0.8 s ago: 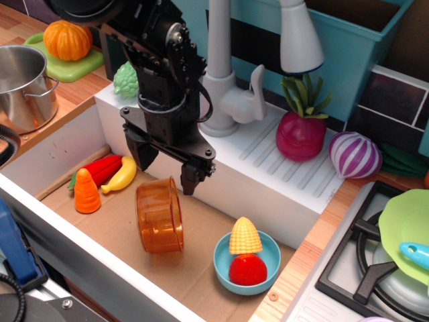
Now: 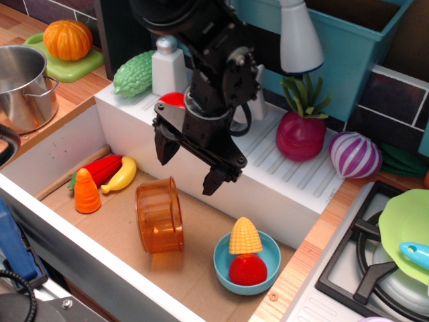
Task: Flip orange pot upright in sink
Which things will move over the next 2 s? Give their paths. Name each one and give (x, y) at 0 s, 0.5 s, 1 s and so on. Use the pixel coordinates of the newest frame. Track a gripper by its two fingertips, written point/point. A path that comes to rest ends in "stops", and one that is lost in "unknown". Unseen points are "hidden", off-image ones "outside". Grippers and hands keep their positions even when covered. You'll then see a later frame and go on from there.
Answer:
translucent orange pot: (160, 215) (160, 215) (160, 215) (165, 217) (174, 219)
black robot gripper: (163, 164)/(206, 195) (155, 170)/(196, 202) (145, 181)/(184, 213) (139, 190)/(164, 212) (134, 197)/(142, 203)

